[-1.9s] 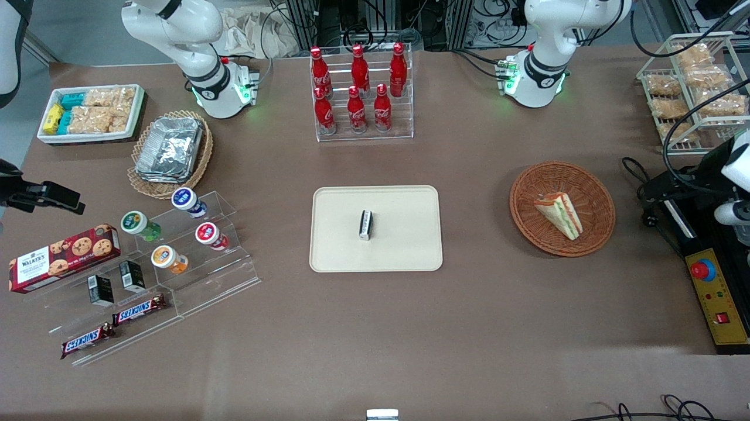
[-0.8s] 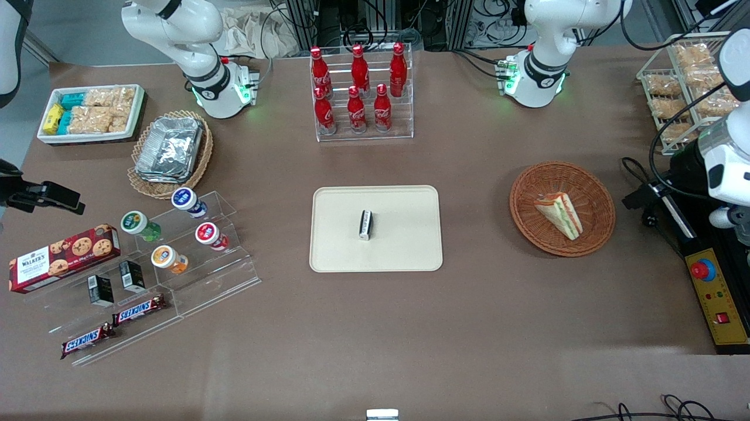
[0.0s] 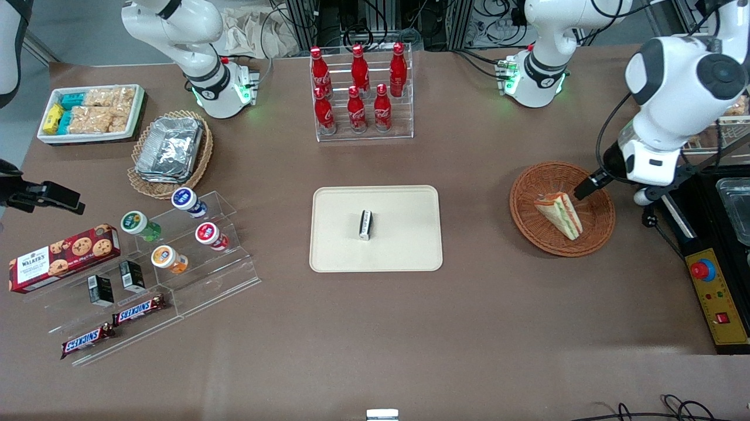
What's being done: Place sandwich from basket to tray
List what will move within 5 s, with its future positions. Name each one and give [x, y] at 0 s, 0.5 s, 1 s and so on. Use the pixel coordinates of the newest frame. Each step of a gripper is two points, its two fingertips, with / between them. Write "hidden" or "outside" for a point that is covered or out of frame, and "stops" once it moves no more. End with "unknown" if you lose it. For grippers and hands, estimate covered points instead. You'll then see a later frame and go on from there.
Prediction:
wrapped triangular sandwich: [560, 214] [560, 214] [560, 214] [560, 214] [560, 214] [564, 213] [571, 212] [596, 203] [560, 208] [510, 215] [454, 225]
gripper: [578, 198]/[605, 181] [562, 208]/[587, 192] [558, 215]/[579, 197] [553, 215]/[573, 197] [550, 217]/[566, 203] [555, 214]/[560, 210] [565, 209]/[568, 205] [591, 197]/[597, 195] [576, 197]/[583, 196] [496, 199]/[504, 198] [446, 209]/[453, 209]

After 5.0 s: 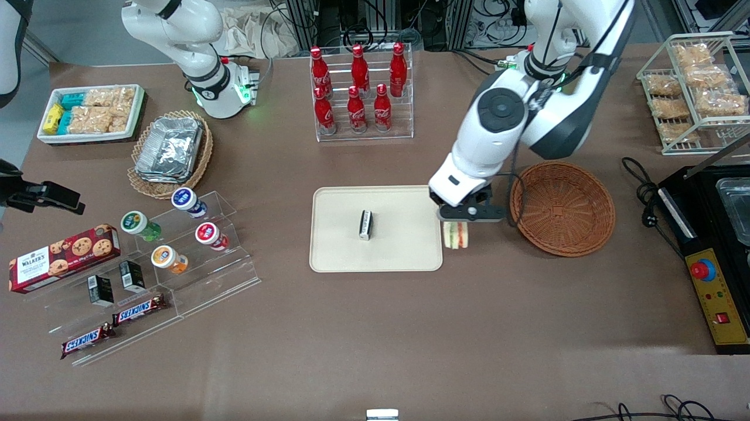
wrapped triangular sandwich: [455, 225] [444, 226] [434, 227] [424, 228] stops
gripper: [449, 208]/[456, 209] [428, 211]/[434, 211] [425, 218]/[430, 218] [419, 221]/[425, 221] [412, 221]/[431, 221] [407, 224]/[439, 224] [440, 235]/[476, 234] [498, 238]/[542, 237] [535, 232]/[582, 226] [590, 218]/[640, 217] [624, 203]/[675, 202]

